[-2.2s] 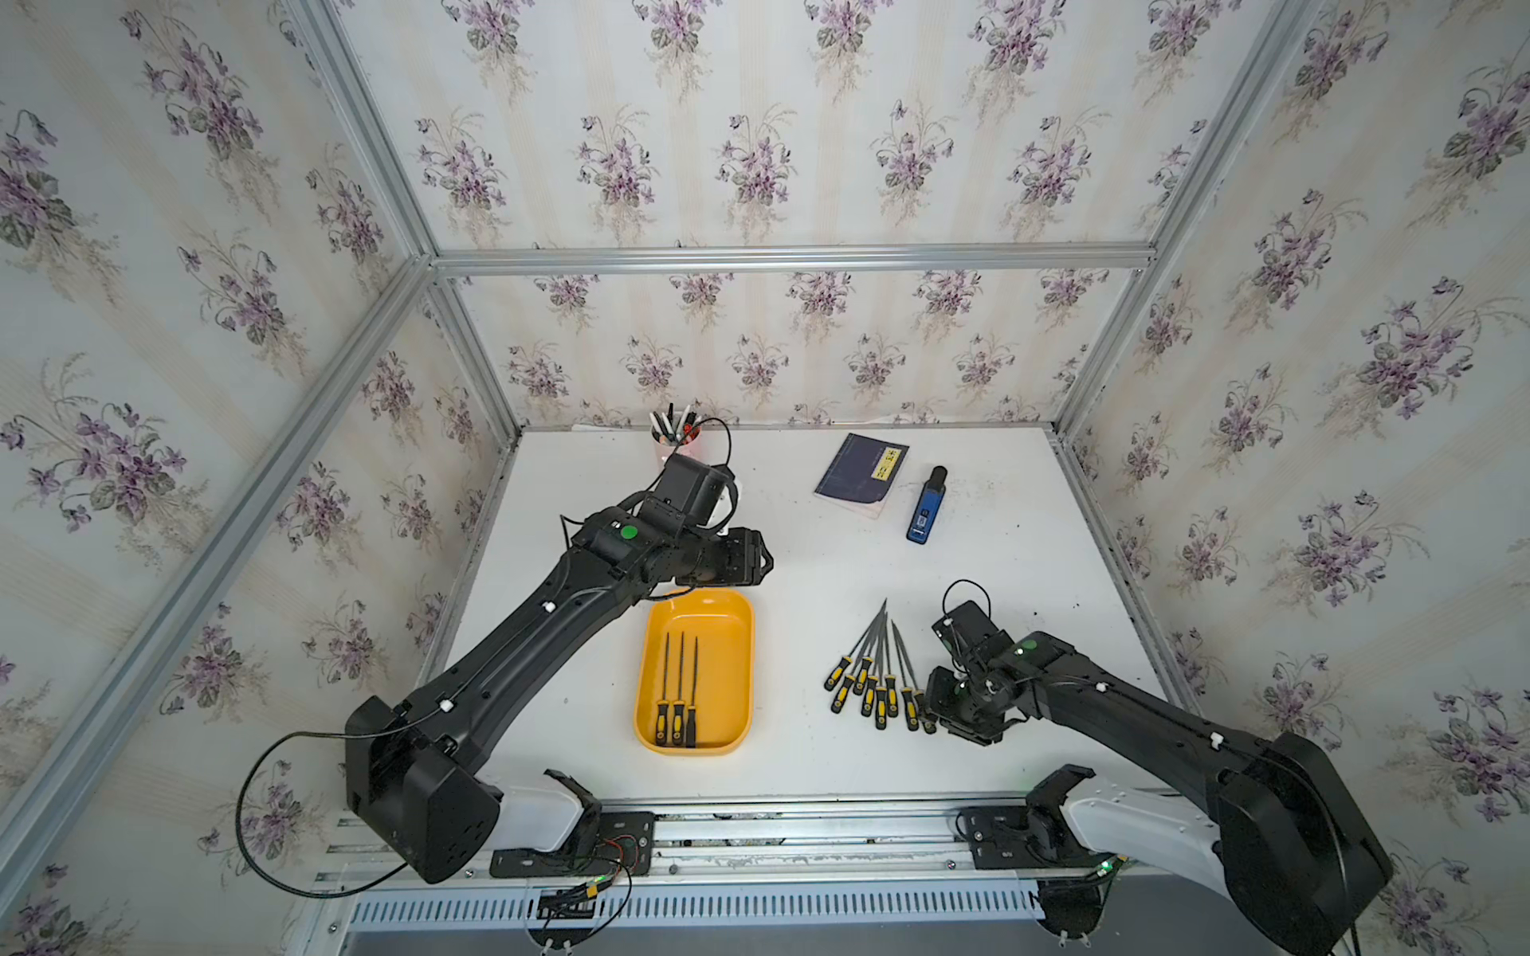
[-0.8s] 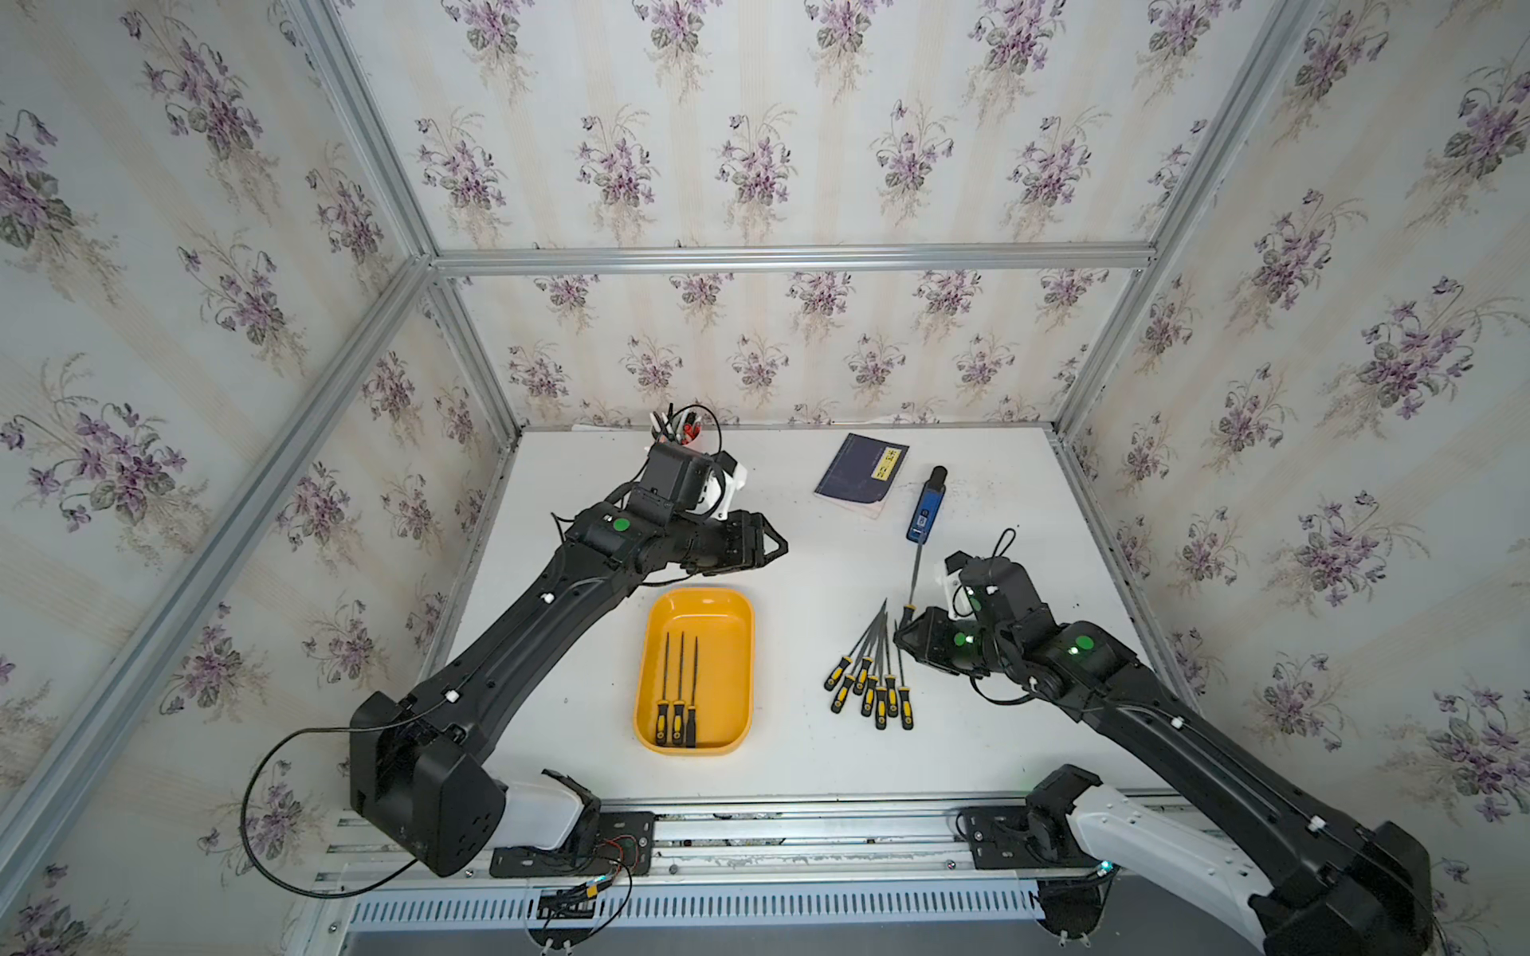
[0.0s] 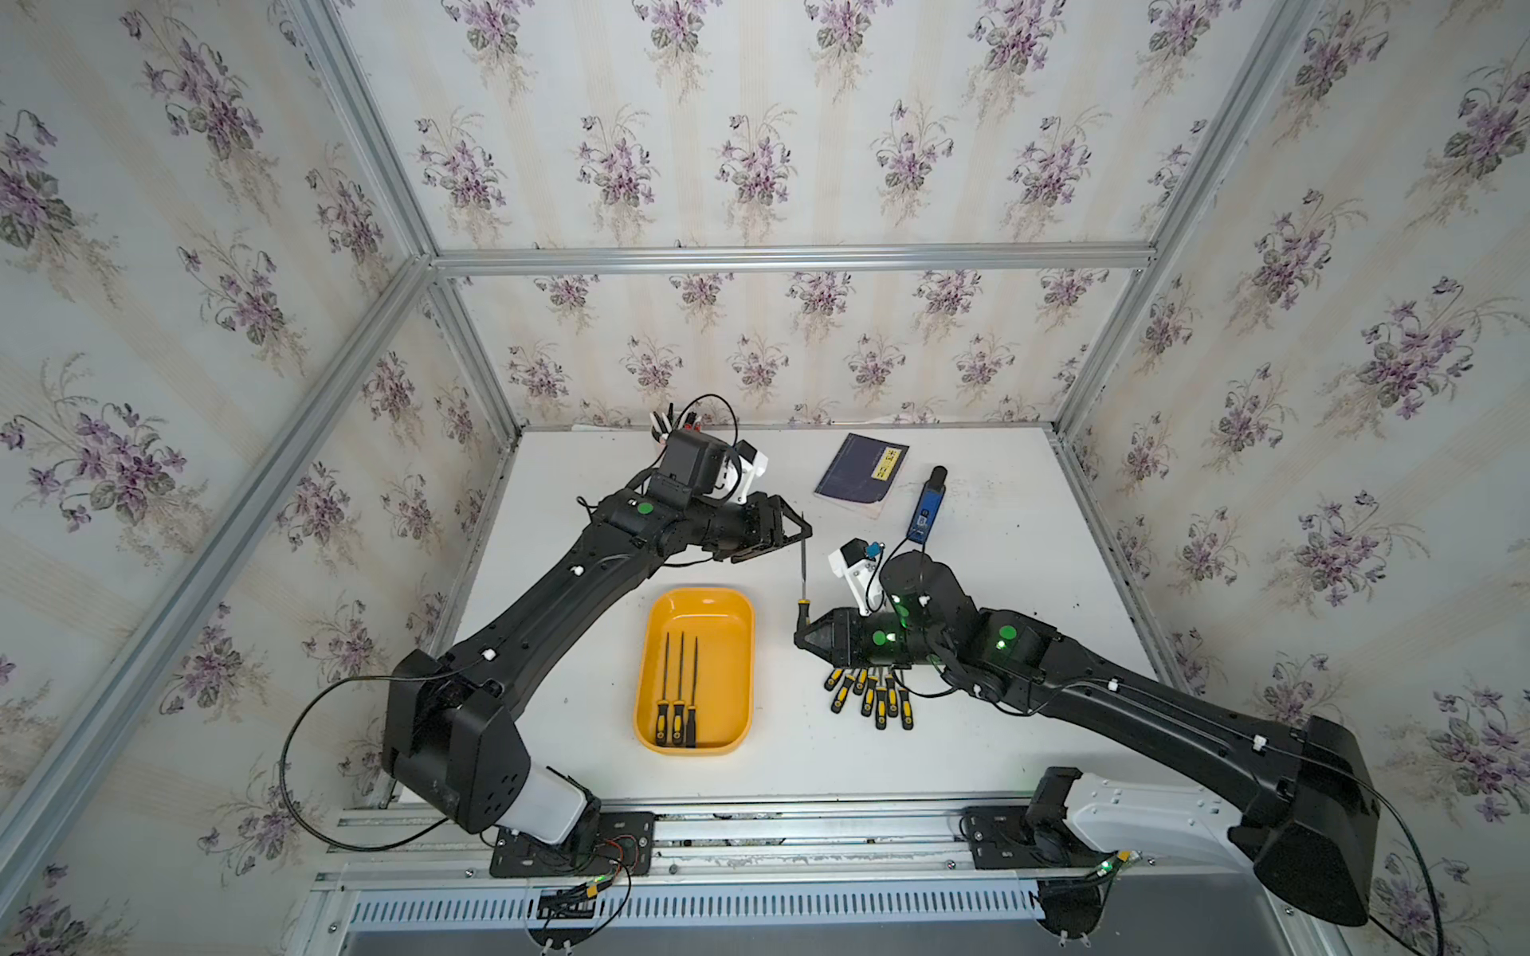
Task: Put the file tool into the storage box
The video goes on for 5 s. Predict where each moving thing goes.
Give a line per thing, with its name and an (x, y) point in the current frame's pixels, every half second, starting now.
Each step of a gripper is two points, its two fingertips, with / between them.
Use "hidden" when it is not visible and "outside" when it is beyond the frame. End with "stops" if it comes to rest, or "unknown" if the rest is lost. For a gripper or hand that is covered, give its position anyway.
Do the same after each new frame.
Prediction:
file with black and yellow handle: (803, 593) (771, 613) (739, 634) (708, 655) (702, 680) (700, 693) stops
robot's left gripper: (784, 541)/(810, 531) (788, 542)/(788, 542) (762, 543)/(763, 543) (713, 596)/(713, 596) (708, 632)/(709, 632) (706, 643)/(706, 643) (708, 644)/(708, 644) (707, 651)/(708, 651) (702, 648)/(713, 647) (716, 573)/(742, 569) (728, 555)/(754, 552)
robot's right gripper: (796, 640)/(802, 640) (786, 650)/(792, 650) (767, 649)/(809, 648) (805, 629)/(850, 635) (812, 635)/(857, 642) (815, 644)/(861, 652) (819, 650)/(866, 658) (824, 655)/(871, 665) (827, 656)/(874, 666) (875, 670)/(926, 690) (898, 702)/(926, 710)

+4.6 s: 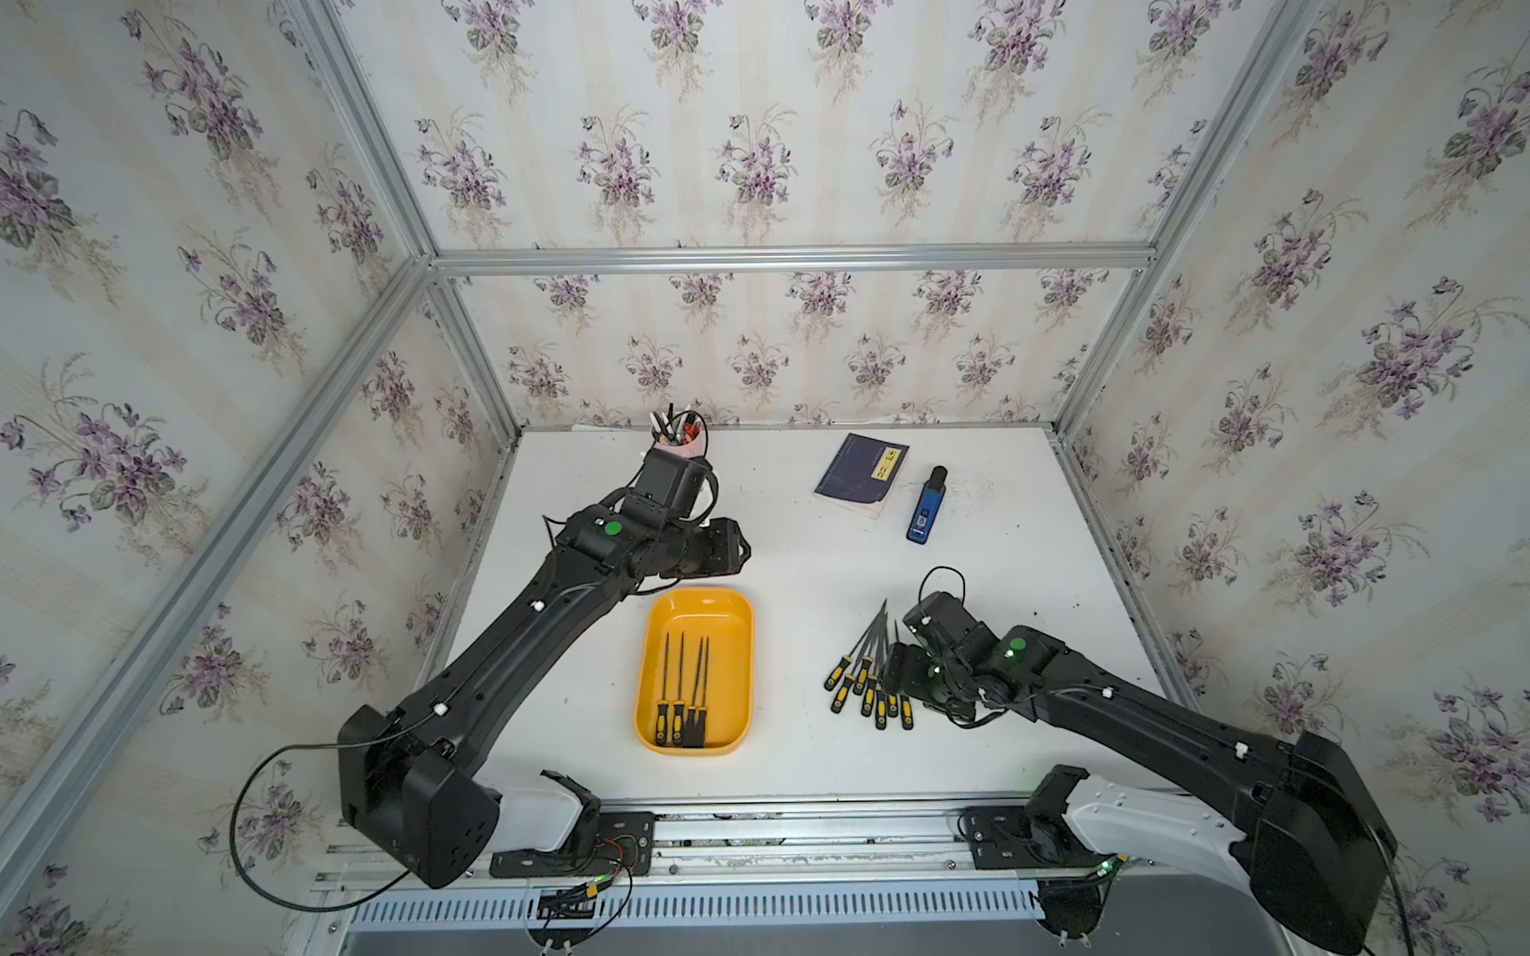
file with black and yellow handle: (901, 681) (904, 681) (906, 681) (900, 648) (880, 599) (851, 604) (826, 609) (818, 617) (760, 626) (720, 667) (718, 676)
robot's left gripper: (722, 555)/(749, 552) (727, 559)/(754, 556) (729, 564)/(755, 560) (735, 566)/(761, 562) (790, 556)/(817, 543) (813, 559)/(840, 547) (820, 555)/(840, 548) (819, 560)/(821, 559) (765, 564)/(767, 564) (725, 607)/(726, 607) (719, 635)/(721, 635)
robot's right gripper: (880, 679)/(930, 697) (899, 707)/(925, 714) (904, 712)/(921, 716) (900, 689)/(908, 691) (868, 636)/(874, 638) (835, 643)/(841, 643) (822, 654)/(829, 654) (816, 655)/(823, 655) (808, 646)/(855, 646) (815, 646)/(863, 648) (818, 653)/(866, 655)

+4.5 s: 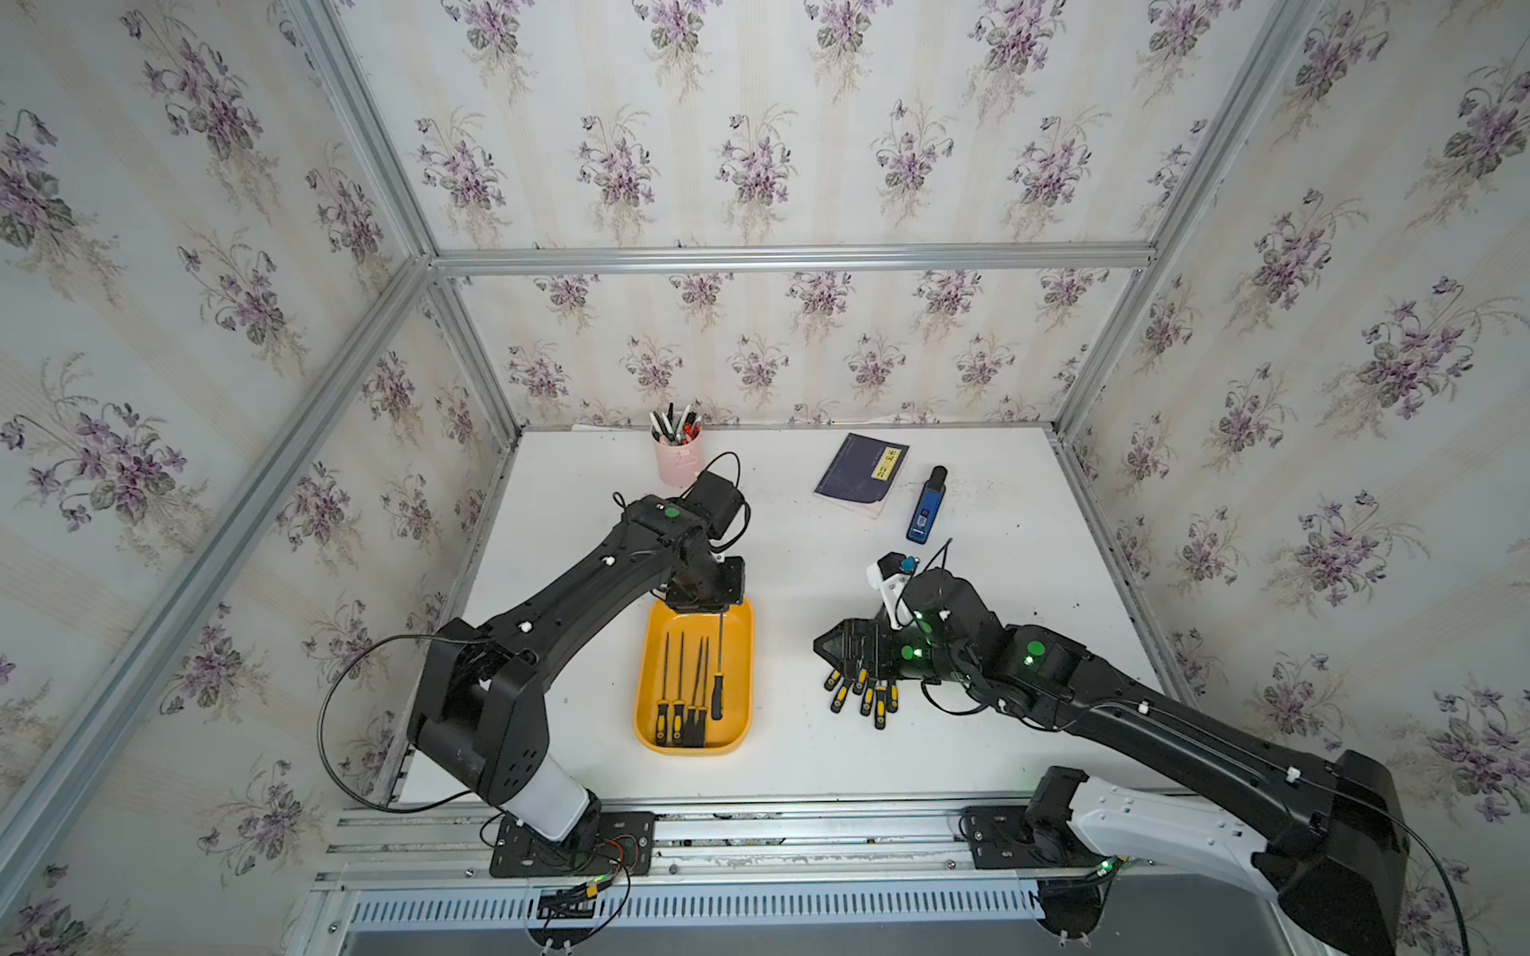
file with black and yellow handle: (720, 667) (718, 676) (716, 686) (714, 694) stops
file with black and yellow handle: (889, 667) (889, 667) (889, 667) (889, 667) (889, 667) (889, 667) (889, 667) (889, 667) (889, 663) (903, 664) (897, 632)
robot's left gripper: (725, 607)/(726, 607) (719, 635)/(721, 635) (719, 643)/(720, 643) (720, 647)/(721, 646) (716, 653)/(718, 653) (712, 646)/(727, 646) (732, 599)/(754, 599) (755, 569)/(778, 569) (752, 580)/(775, 579) (751, 583)/(774, 582) (778, 566)/(806, 562)
robot's right gripper: (815, 646)/(863, 648) (818, 653)/(866, 655) (820, 658)/(868, 661) (823, 663)/(872, 667) (825, 667)/(875, 670) (825, 667)/(875, 671) (863, 673)/(911, 686) (887, 690)/(913, 700) (883, 683)/(899, 689) (889, 683)/(898, 687) (895, 647)/(902, 650)

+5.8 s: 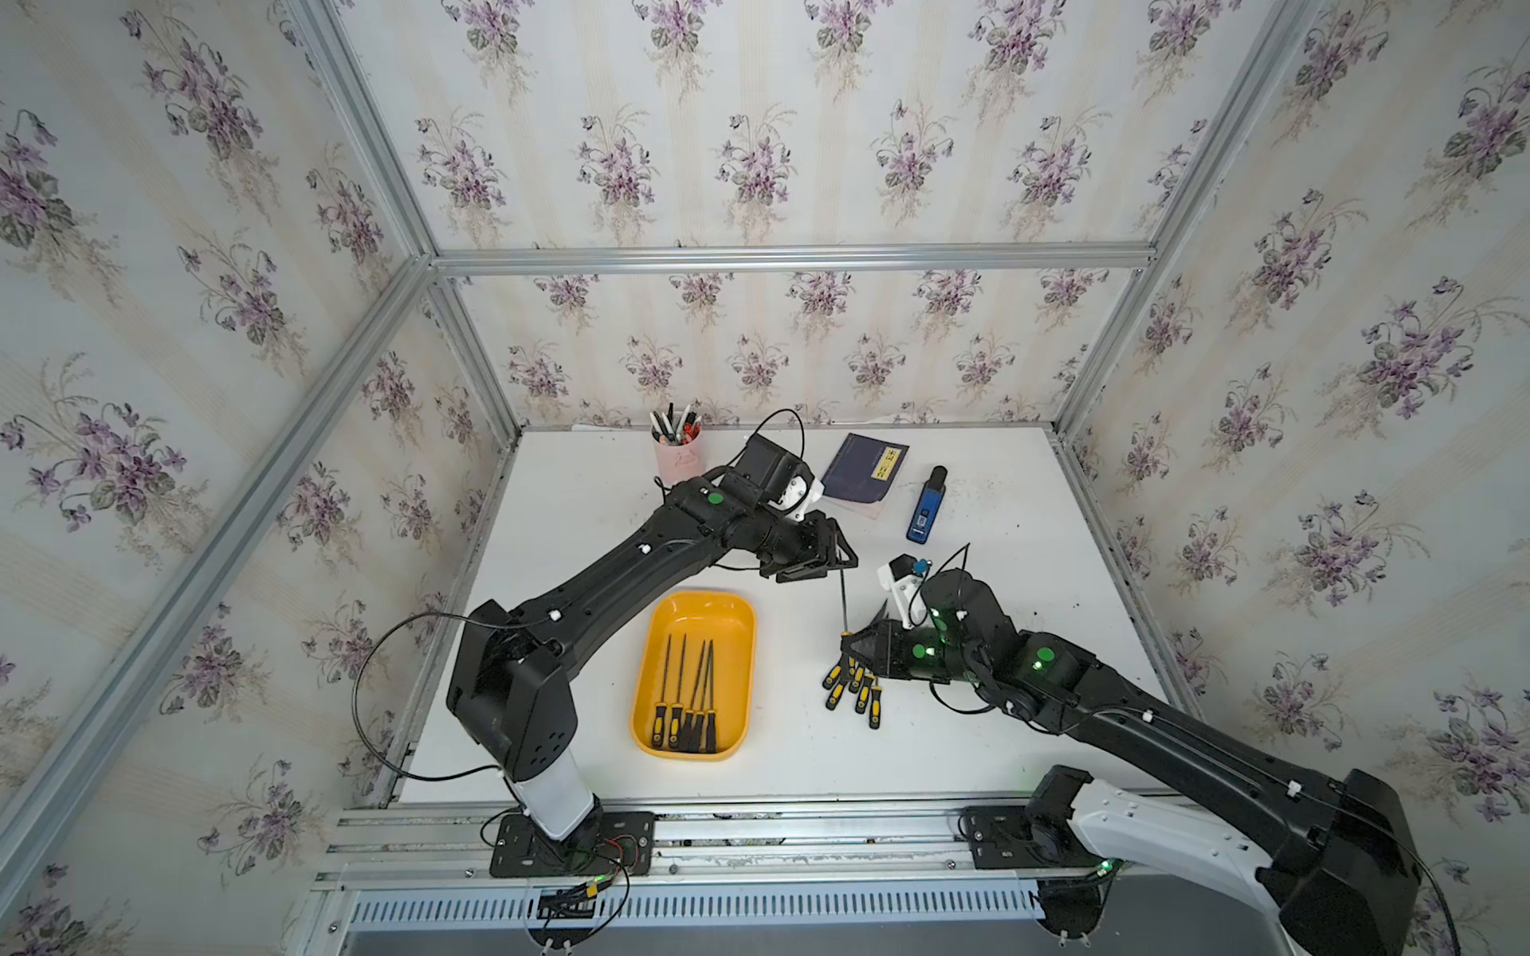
file with black and yellow handle: (844, 621) (829, 626) (809, 629) (739, 643) (725, 672) (722, 690) stops
robot's left gripper: (827, 571)/(856, 562) (821, 576)/(837, 572) (815, 572)/(816, 572) (739, 578)/(741, 578) (729, 616)/(731, 616) (730, 639)/(731, 639) (729, 646)/(730, 646) (730, 652)/(731, 652) (729, 656)/(731, 656) (725, 656)/(735, 656) (724, 625)/(746, 625)
robot's right gripper: (843, 646)/(849, 647) (825, 652)/(831, 653) (810, 650)/(829, 652) (820, 640)/(865, 645) stops

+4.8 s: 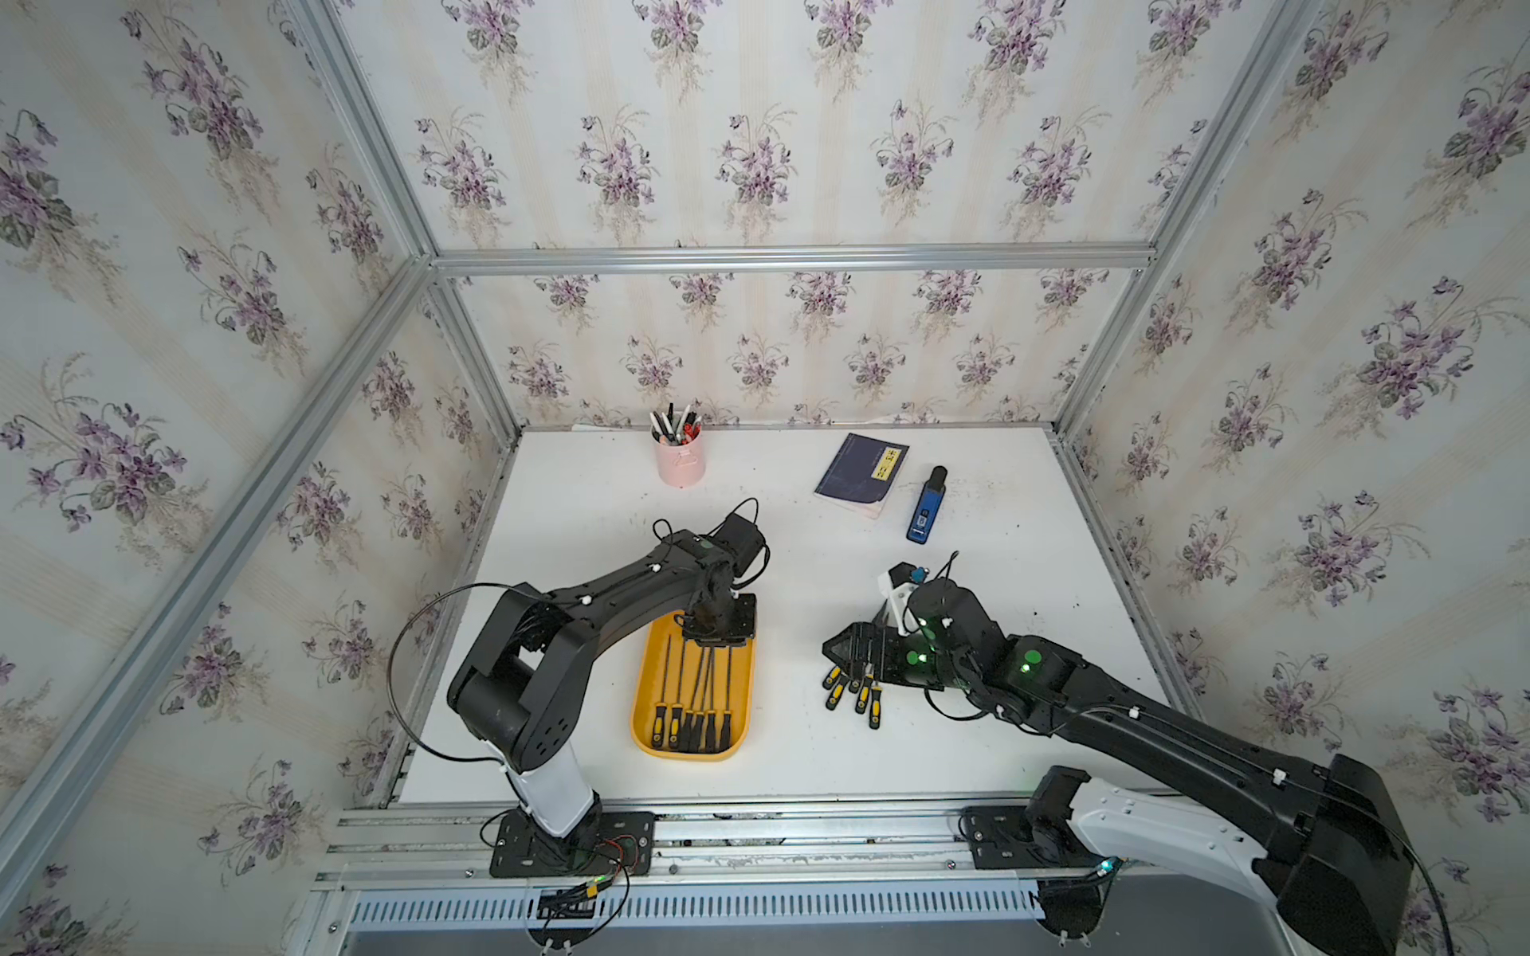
robot's left gripper: (726, 644)/(740, 644) (724, 588)/(753, 588) stops
robot's right gripper: (825, 649)/(872, 656) (846, 653)/(894, 667) (866, 685)/(881, 690) (857, 698)/(877, 702) (865, 708)/(883, 710) (859, 711)/(873, 713) (867, 712)/(876, 712) (881, 712)/(891, 713) (863, 712)/(890, 713) (873, 718)/(886, 718) (879, 709)/(888, 708)

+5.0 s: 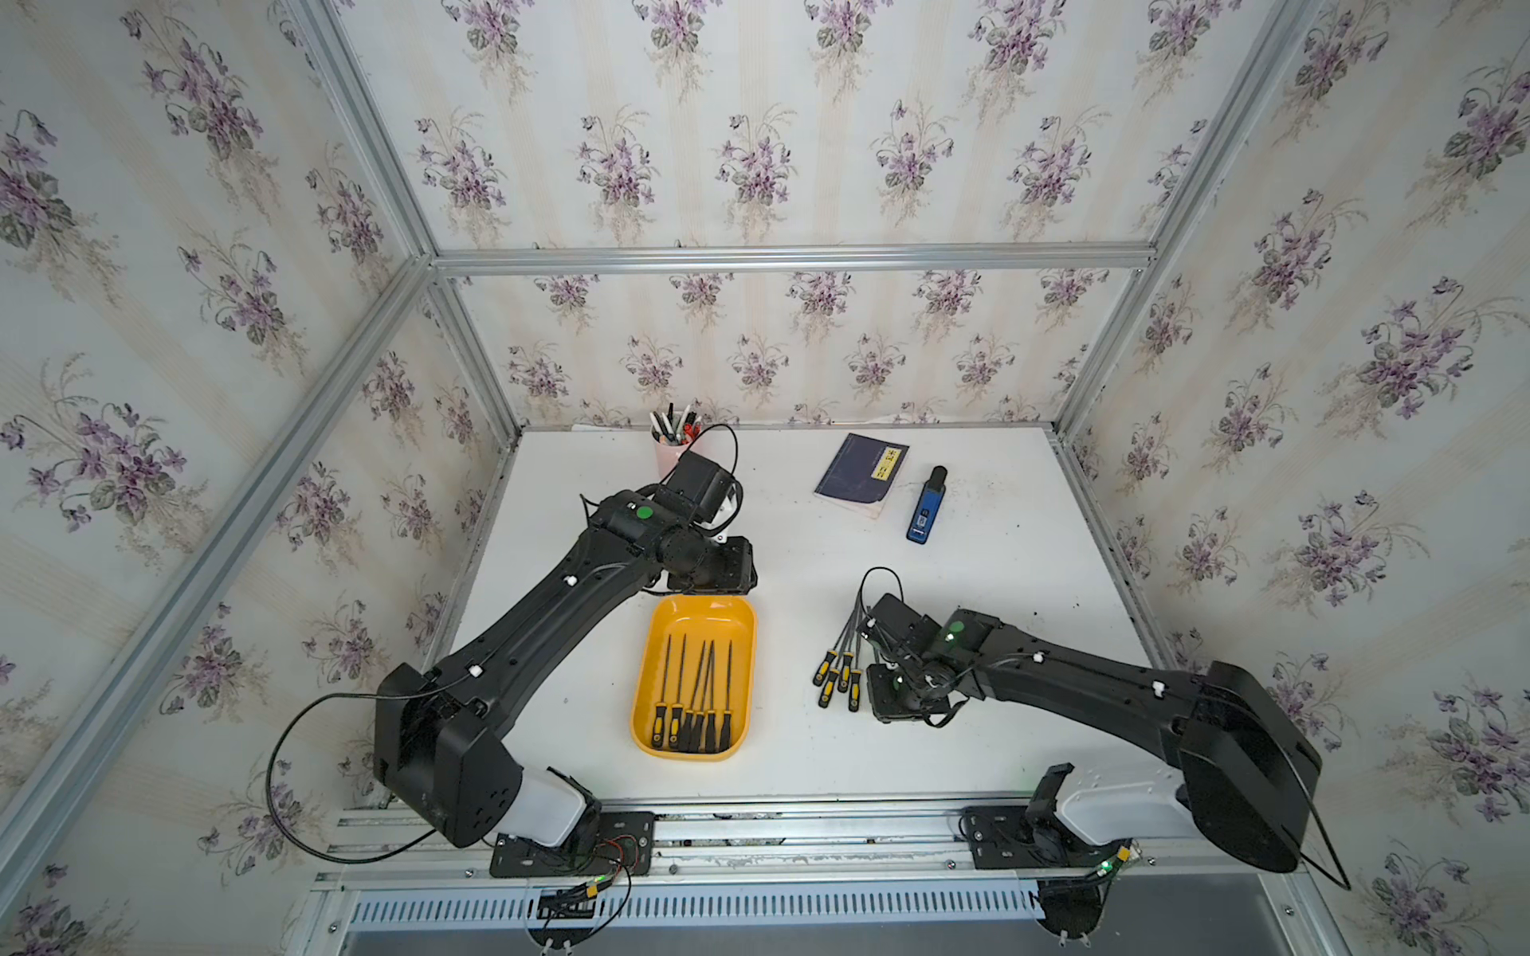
file with black and yellow handle: (880, 669) (875, 602) (832, 586) (797, 594) (762, 601) (727, 609) (693, 649) (660, 688) stops
robot's left gripper: (726, 582)/(755, 581) (771, 557)/(797, 551) (801, 547)/(824, 537) (800, 549)/(822, 540) (802, 547)/(803, 547) (730, 550)/(731, 549) (672, 609)/(673, 609) (670, 637)/(671, 637) (671, 649)/(672, 649) (668, 653)/(677, 653) (671, 616)/(687, 615)
robot's right gripper: (879, 709)/(888, 708) (872, 661)/(881, 661) (828, 640)/(836, 640) (811, 642)/(818, 642) (801, 649)/(808, 648) (778, 650)/(825, 644) (779, 649)/(827, 644) (783, 653)/(832, 649) (788, 658)/(838, 655) (790, 662)/(841, 658) (812, 661)/(865, 664)

